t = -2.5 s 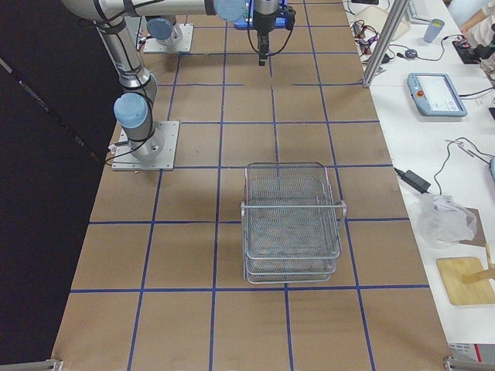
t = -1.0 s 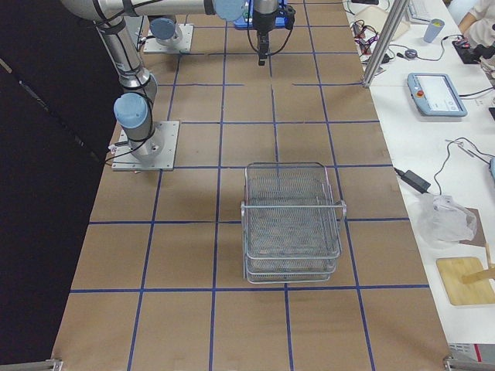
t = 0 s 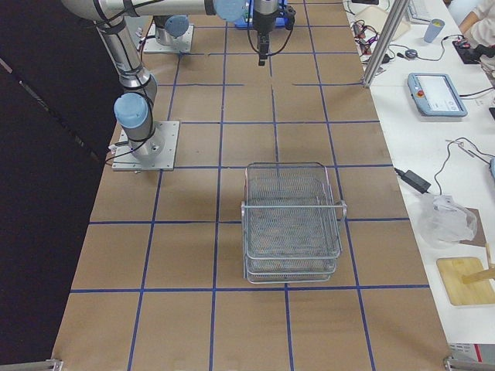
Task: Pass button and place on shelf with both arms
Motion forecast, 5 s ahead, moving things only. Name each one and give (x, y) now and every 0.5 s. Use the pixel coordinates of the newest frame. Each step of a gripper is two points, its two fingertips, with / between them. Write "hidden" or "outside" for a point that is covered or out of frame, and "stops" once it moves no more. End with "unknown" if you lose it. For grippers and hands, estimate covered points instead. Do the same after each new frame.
robot's left gripper: outside outside outside outside (263, 7)/(277, 5) (262, 11)/(276, 10) (262, 12)/(275, 11) (265, 13)/(272, 13) (267, 8)/(273, 7) (273, 5)/(280, 4) (275, 14)/(283, 14)

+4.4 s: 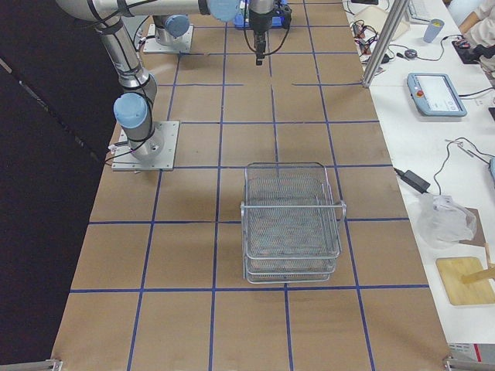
red-capped push button with blue base: hidden hidden hidden hidden hidden hidden (263, 40) (261, 37) (258, 34) (256, 32) (255, 30)
robot's left gripper: (272, 3)/(279, 3) (275, 12)/(283, 12) (273, 24)/(281, 24) (268, 35)/(277, 35) (262, 40)/(271, 39) (260, 39)/(269, 39) (258, 39)/(268, 38) (256, 37)/(265, 37) (252, 33)/(262, 33) (250, 31)/(260, 30) (250, 29)/(260, 29)
robot's right gripper: (257, 49)/(259, 65) (257, 49)/(262, 65) (257, 51)/(268, 68) (252, 48)/(269, 62) (246, 45)/(268, 53) (243, 47)/(266, 49) (242, 42)/(265, 44) (246, 36)/(269, 38) (247, 34)/(270, 36) (247, 33)/(270, 36) (246, 32)/(266, 34)

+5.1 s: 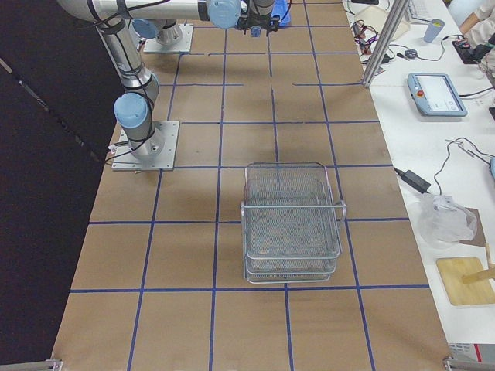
red-capped push button with blue base: (255, 30) (254, 29) (254, 28) (253, 26) (257, 39) (262, 52) (267, 72) (274, 118) (281, 164) (283, 178) (283, 179)
robot's left gripper: (250, 29)/(260, 29) (249, 28)/(259, 28) (248, 27)/(259, 27) (249, 27)/(259, 26) (246, 23)/(265, 22) (249, 20)/(270, 18) (264, 13)/(283, 9) outside/(279, 0) outside outside outside
robot's right gripper: (245, 32)/(266, 34) (242, 29)/(261, 32) (247, 30)/(257, 31) (247, 30)/(258, 30) (247, 29)/(258, 30) (251, 44)/(262, 46) (265, 89)/(276, 91) (271, 149)/(282, 150) (276, 174)/(287, 176) (274, 178)/(291, 180) (270, 160)/(296, 164)

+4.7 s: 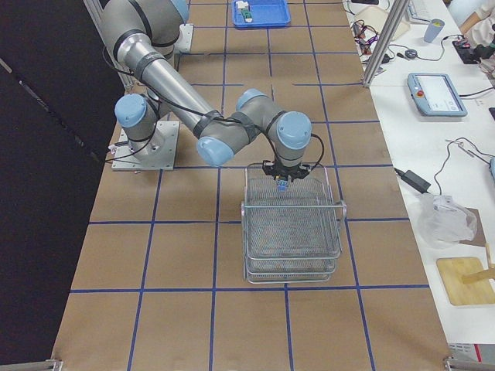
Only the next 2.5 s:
robot's right gripper: (272, 176)/(293, 178) (271, 145)/(297, 151) (272, 94)/(295, 103) (270, 58)/(287, 69) (275, 48)/(284, 63) (275, 47)/(279, 63)

